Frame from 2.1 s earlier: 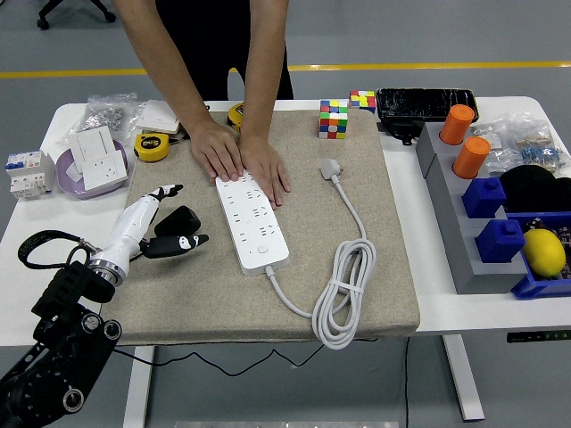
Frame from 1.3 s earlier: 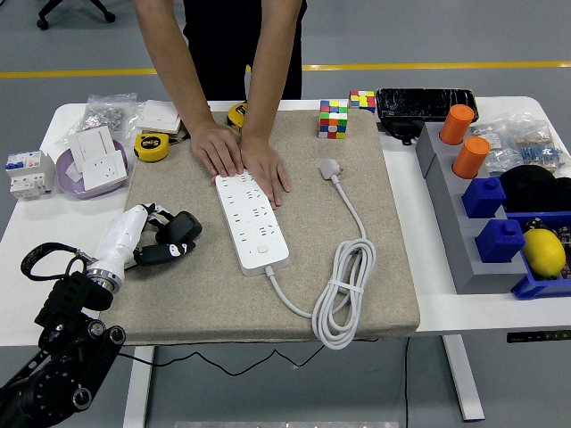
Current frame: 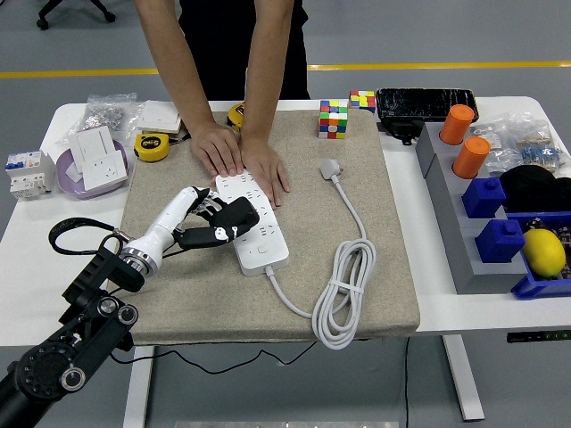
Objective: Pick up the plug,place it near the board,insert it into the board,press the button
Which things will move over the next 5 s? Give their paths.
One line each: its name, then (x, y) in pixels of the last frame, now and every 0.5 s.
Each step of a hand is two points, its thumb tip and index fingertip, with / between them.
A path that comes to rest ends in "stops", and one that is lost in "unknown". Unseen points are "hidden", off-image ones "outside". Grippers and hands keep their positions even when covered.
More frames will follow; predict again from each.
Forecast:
black power adapter plug: (235, 218) (249, 229) (241, 225) (230, 216) (222, 214) (219, 214) stops
white and black robot hand: (244, 227)/(226, 206) (259, 239)/(242, 216) (251, 234)/(234, 211) (240, 227)/(222, 204) (232, 226)/(214, 202) (228, 228)/(211, 202) (223, 231)/(206, 203) (222, 231)/(207, 203) (221, 232)/(210, 201) (222, 233)/(213, 200) (223, 235)/(215, 201)

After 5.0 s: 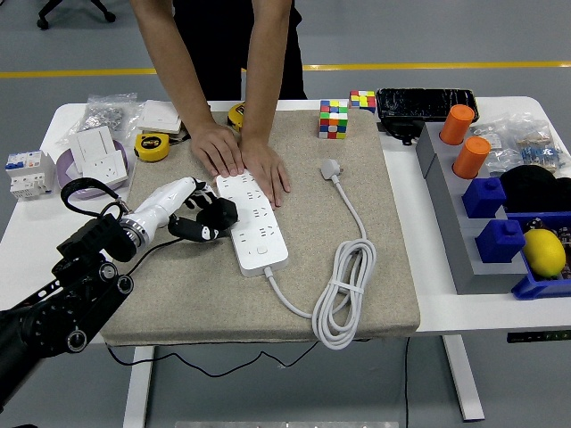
white and black robot hand: (223, 235)/(215, 201) (225, 235)/(218, 200) (227, 235)/(222, 193) (217, 201)/(215, 170) (202, 170)/(204, 161) (218, 210)/(212, 196) (243, 221)/(231, 203) (265, 227)/(249, 201) (269, 229)/(250, 196) (239, 209)/(217, 175) (263, 239)/(243, 207)

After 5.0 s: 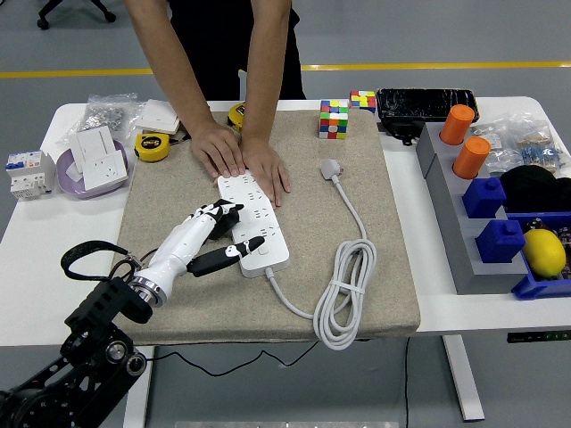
white and black robot hand: (263, 239)/(243, 207) (278, 242)/(259, 208) (280, 244)/(261, 210) (282, 245)/(262, 210) (290, 246)/(271, 210) (303, 233)/(287, 190) (264, 266)/(239, 219) (258, 273)/(267, 240) (257, 278)/(272, 250) (249, 276)/(265, 247) (246, 273)/(264, 244)

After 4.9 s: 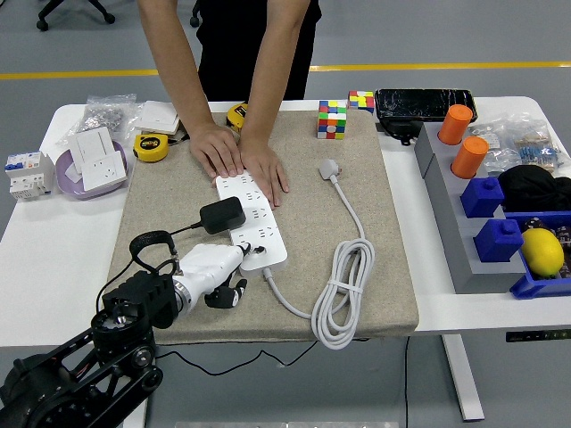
white and black robot hand: (244, 281)/(263, 250) (255, 244)/(270, 221) (246, 205)/(235, 163) (239, 212)/(213, 160) (227, 254)/(223, 209) (236, 272)/(247, 241) (244, 279)/(258, 251) stops

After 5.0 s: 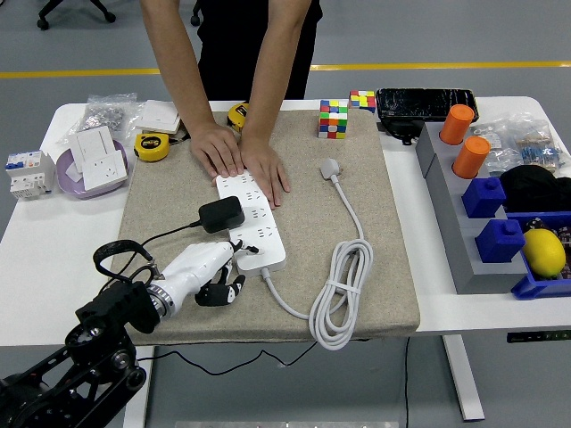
black power adapter plug: (221, 215) (221, 215) (221, 215) (221, 215) (221, 215) (221, 215) (220, 213) (219, 214) (217, 215) (209, 204) (184, 211)
white and black robot hand: (244, 276)/(258, 251) (264, 205)/(276, 177) (276, 170)/(277, 151) (255, 185)/(236, 149) (245, 228)/(238, 185) (240, 226)/(236, 192) (236, 226)/(233, 193) (234, 229)/(230, 196) (232, 229)/(227, 197) (225, 217)/(219, 186) (202, 222)/(193, 193)

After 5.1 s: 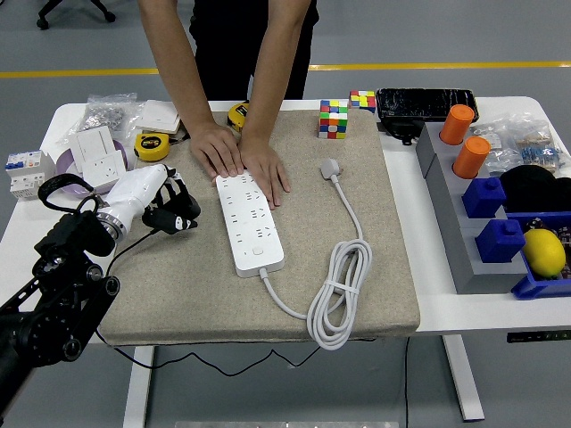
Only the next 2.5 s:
black power adapter plug: (178, 213) (181, 223) stops
white and black robot hand: (196, 224)/(187, 195) (188, 194)/(184, 172) (156, 141)/(165, 131) (40, 152)/(89, 150) (46, 148)/(94, 148) (90, 152)/(117, 153)
human hand on the left: (236, 144)/(241, 173) (234, 135)/(235, 155) (229, 121)/(226, 128) outside outside outside
human hand on the right: (213, 185)/(272, 208) (215, 176)/(273, 205) (231, 150)/(283, 184) (338, 54)/(346, 56) outside outside

